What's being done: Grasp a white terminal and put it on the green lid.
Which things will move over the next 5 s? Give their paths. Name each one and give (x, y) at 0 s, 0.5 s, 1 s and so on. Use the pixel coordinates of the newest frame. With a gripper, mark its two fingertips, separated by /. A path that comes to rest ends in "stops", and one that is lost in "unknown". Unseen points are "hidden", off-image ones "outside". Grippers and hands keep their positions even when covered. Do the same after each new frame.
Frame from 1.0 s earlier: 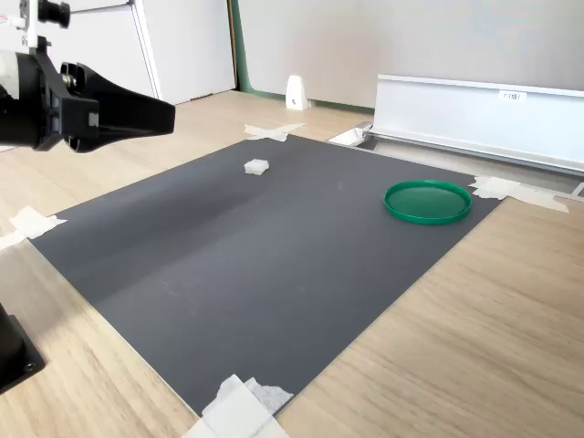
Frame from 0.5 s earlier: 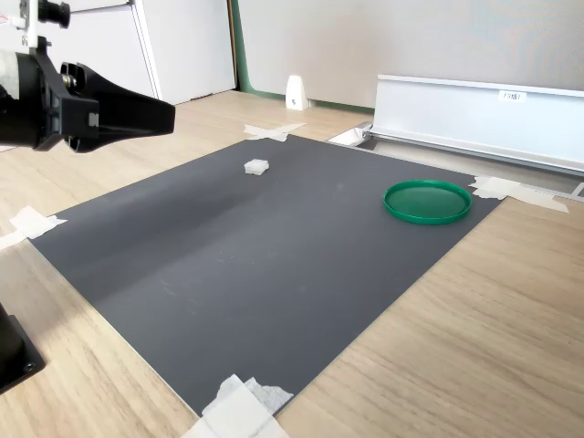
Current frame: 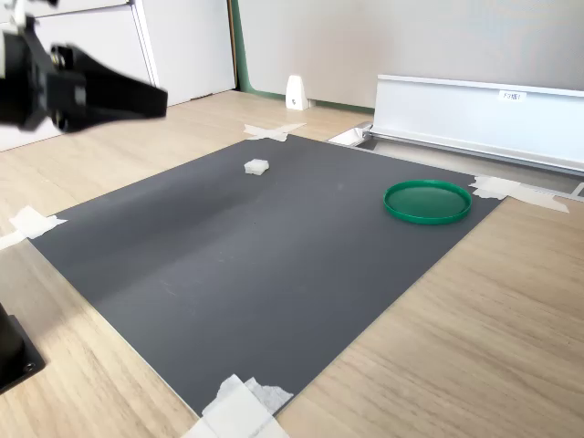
white terminal: (256, 167) (256, 167) (256, 167) (256, 167) (256, 167) (256, 167) (256, 167) (256, 167) (256, 167) (256, 167) (258, 155)
gripper: (158, 97)/(158, 97) outside outside (243, 25)/(261, 20) (208, 24)/(267, 12) (214, 90)/(265, 86) (228, 108)/(276, 109) (232, 120)/(277, 123) (234, 142)/(277, 147) (236, 162)/(278, 168) (248, 163)/(269, 165)

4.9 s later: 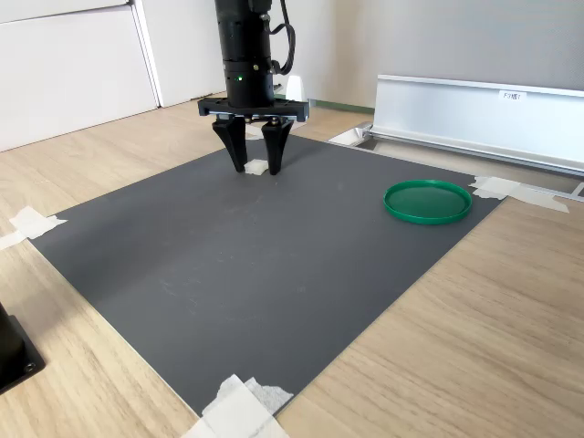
white terminal: (256, 167) (263, 107) (357, 87) (433, 134) (433, 164) (431, 184) (430, 189) (428, 195) stops
gripper: (243, 165)/(273, 168) (254, 102)/(279, 101) (352, 83)/(386, 81) (432, 138)/(474, 136) (417, 170)/(452, 169) (414, 187)/(450, 187) (402, 144)/(469, 143) outside outside (181, 74)/(181, 74) (162, 123)/(162, 123)

